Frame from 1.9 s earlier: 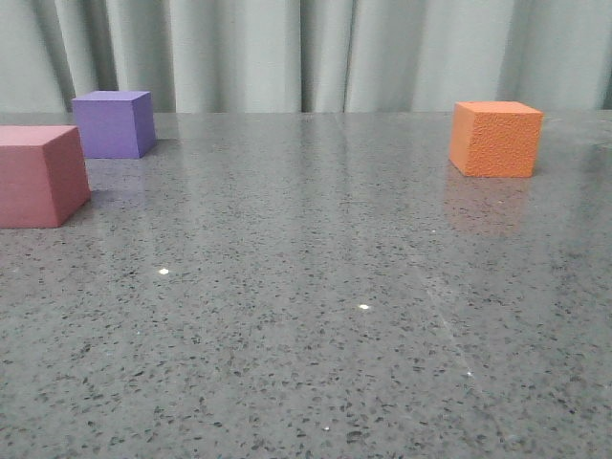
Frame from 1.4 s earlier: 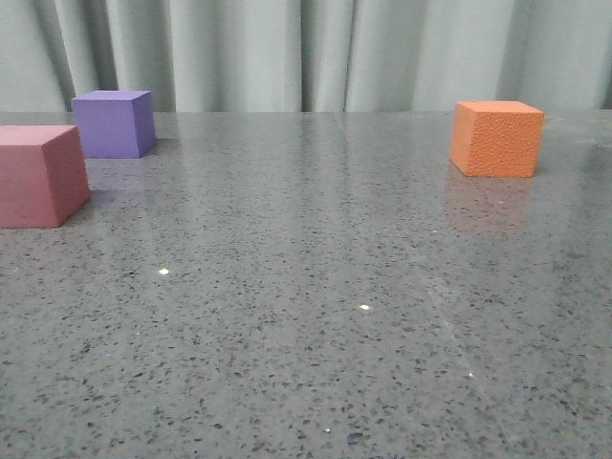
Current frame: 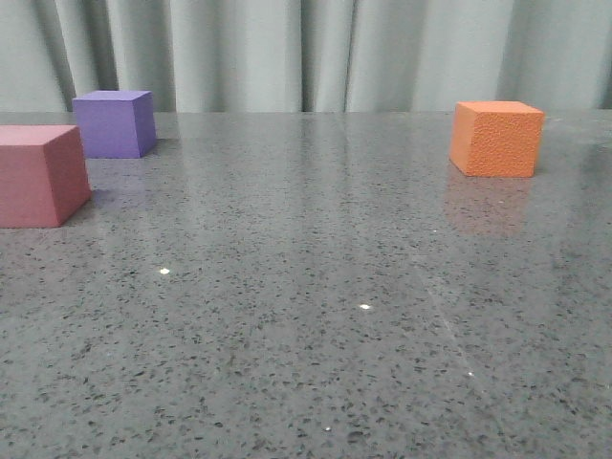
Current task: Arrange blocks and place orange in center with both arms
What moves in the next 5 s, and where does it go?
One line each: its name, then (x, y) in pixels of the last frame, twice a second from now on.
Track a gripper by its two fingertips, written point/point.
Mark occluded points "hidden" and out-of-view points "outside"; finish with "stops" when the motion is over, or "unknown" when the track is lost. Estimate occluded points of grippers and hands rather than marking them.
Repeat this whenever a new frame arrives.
orange foam cube: (495, 139) (495, 139) (495, 139) (497, 138) (498, 138) (500, 138) (475, 114) (361, 106) (319, 142) (306, 150) (301, 149)
robot's right gripper: outside outside outside (482, 76)/(542, 89) (468, 124)/(527, 137) (468, 146)/(520, 156) (440, 119)/(491, 131) (323, 113)/(380, 123) (280, 147)/(339, 158) (267, 159)/(334, 171) (249, 101)/(314, 118)

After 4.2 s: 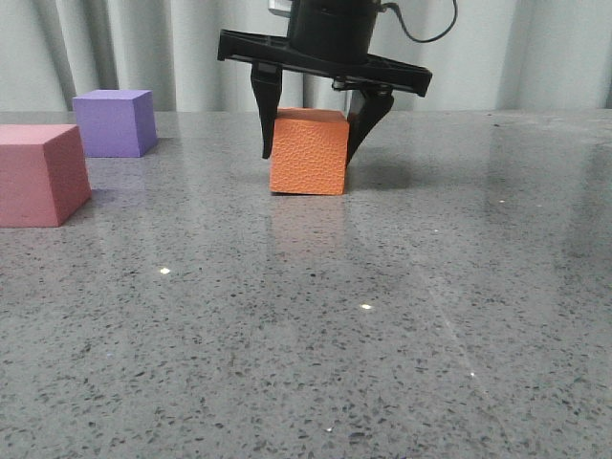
robot's left gripper: outside outside outside outside outside outside outside outside outside (279, 54)/(305, 66) (284, 108)/(308, 123)
robot's right gripper: (271, 159)/(330, 170) (265, 156)/(332, 168) (248, 71)/(314, 90) outside outside/(488, 0) (544, 6)/outside outside outside stops

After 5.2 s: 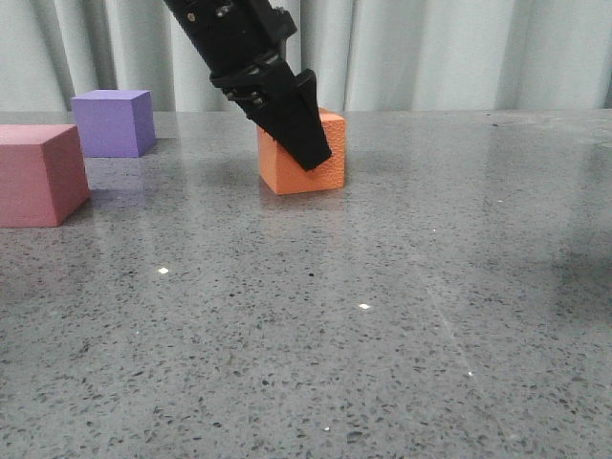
orange foam cube: (301, 150) (237, 101) (173, 51) (109, 2) (77, 39) (66, 95) (75, 127) (76, 138) stops
robot's left gripper: (283, 111)/(304, 124) (287, 89)/(305, 97) outside outside (11, 12)/(63, 12) (20, 73)/(72, 72) (37, 96)/(86, 94) (38, 114)/(86, 113) (31, 119)/(96, 117) (4, 14)/(73, 6) outside

